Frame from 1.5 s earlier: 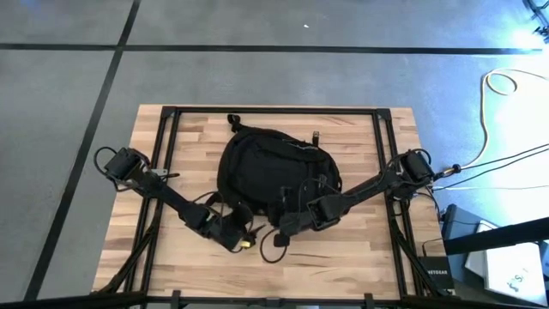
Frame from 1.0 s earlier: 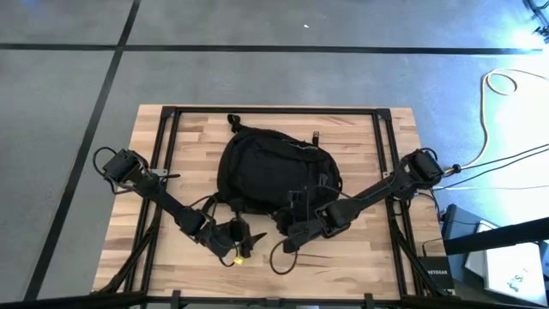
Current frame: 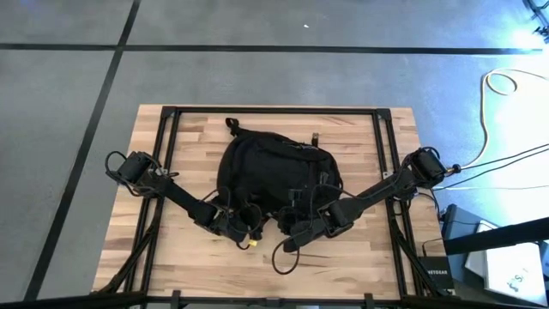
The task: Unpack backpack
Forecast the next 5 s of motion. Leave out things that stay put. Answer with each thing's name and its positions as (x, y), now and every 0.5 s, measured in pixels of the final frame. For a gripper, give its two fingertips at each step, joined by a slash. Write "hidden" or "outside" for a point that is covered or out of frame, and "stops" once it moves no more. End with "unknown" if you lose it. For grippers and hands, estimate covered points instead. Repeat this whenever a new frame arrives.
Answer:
robot's left gripper: (265, 195)/(272, 213) (267, 201)/(269, 207) (269, 207)/(269, 207) stops
robot's right gripper: (272, 217)/(272, 217) (272, 217)/(272, 217) (278, 218)/(278, 218) (304, 219)/(304, 219) (294, 232)/(292, 222) (283, 223)/(283, 213) (280, 215)/(280, 211) (279, 218)/(279, 218) (298, 217)/(298, 217) (322, 216)/(322, 216) (341, 204)/(341, 204)

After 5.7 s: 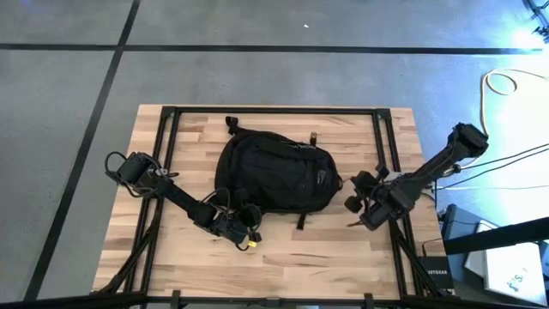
black backpack: (275, 173) (278, 176) (270, 177) (250, 173) (241, 172) (240, 173) (239, 175) (236, 180) (233, 185) (235, 193) (232, 194)
robot's left gripper: (268, 208)/(268, 209) (274, 209)/(277, 218) (287, 199)/(293, 223) (295, 216)/(295, 240) (278, 206)/(283, 227) (269, 202)/(274, 217) (273, 209)/(274, 211) (264, 222)/(264, 223) (251, 229)/(251, 229) (247, 237)/(247, 237) (248, 238)/(248, 238)
robot's right gripper: (351, 179)/(351, 179) (341, 179)/(341, 179) (328, 187)/(328, 187) (294, 203)/(294, 203) (277, 209)/(277, 209) (276, 212)/(276, 212) (276, 215)/(276, 215) (282, 219)/(282, 219) (299, 204)/(299, 204) (295, 183)/(295, 183) (283, 169)/(283, 169)

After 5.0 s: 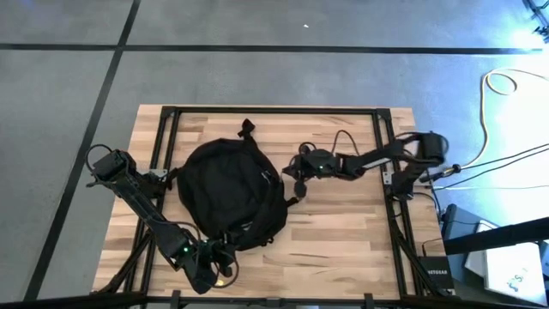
black backpack: (232, 194) (230, 192) (229, 190) (228, 188) (229, 186) (230, 179) (232, 178) (231, 174) (229, 156) (234, 149) (234, 149)
robot's left gripper: (248, 238)/(248, 238) (249, 240)/(249, 240) (249, 237)/(250, 239) (248, 209)/(253, 226) (247, 214)/(253, 232) (273, 181)/(282, 202) (286, 212)/(286, 239) (247, 222)/(250, 245) (246, 178)/(256, 196) (270, 171)/(277, 191) (262, 210)/(264, 234)
robot's right gripper: (283, 169)/(283, 169) (265, 167)/(265, 167) (266, 175)/(266, 173) (281, 180)/(282, 165) (288, 209)/(285, 194) (291, 236)/(284, 219) (306, 261)/(296, 245) (303, 259)/(295, 242) (303, 256)/(295, 239) (303, 256)/(295, 239) (300, 248)/(294, 231)

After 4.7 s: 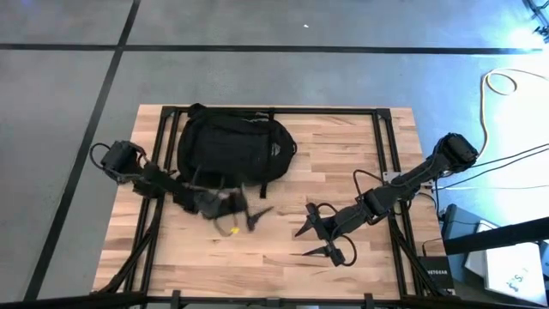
robot's left gripper: (269, 185)/(275, 207) (259, 215)/(261, 239) (248, 200)/(247, 225) (235, 184)/(235, 202) (236, 200)/(236, 200) (233, 192)/(233, 192) (228, 191)/(228, 191) (215, 187)/(215, 187) (210, 185)/(210, 185) stops
robot's right gripper: (303, 255)/(296, 238) (298, 244)/(293, 227) (305, 224)/(302, 214) (315, 204)/(313, 195) (332, 197)/(330, 188) (334, 199)/(332, 190) (334, 201)/(331, 192) (332, 203)/(330, 194) (330, 199)/(329, 190) (329, 195)/(329, 194) (330, 173)/(330, 173)

